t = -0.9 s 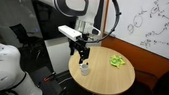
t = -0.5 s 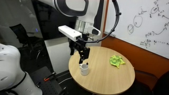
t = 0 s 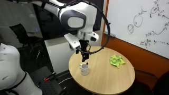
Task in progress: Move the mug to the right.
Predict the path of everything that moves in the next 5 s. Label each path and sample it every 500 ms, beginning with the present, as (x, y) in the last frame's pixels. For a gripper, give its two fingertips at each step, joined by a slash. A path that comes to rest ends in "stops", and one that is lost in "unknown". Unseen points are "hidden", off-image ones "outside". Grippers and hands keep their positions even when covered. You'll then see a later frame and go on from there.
white mug: (84, 70) (84, 70) (84, 70) (84, 70) (84, 70) (84, 70) (85, 70) (91, 70) (98, 72) (99, 74) (100, 74)
black marker: (86, 67) (86, 67) hidden hidden hidden hidden hidden hidden hidden hidden (101, 71)
gripper: (84, 61)/(78, 54) (83, 65)/(80, 59) (86, 69)/(83, 63) (88, 72)/(85, 66) (88, 73)/(85, 68) (86, 72)/(86, 70) (87, 71)/(86, 71) (93, 72)/(93, 71) (100, 73)/(100, 72) (101, 75)/(101, 75) (103, 75)/(101, 73)

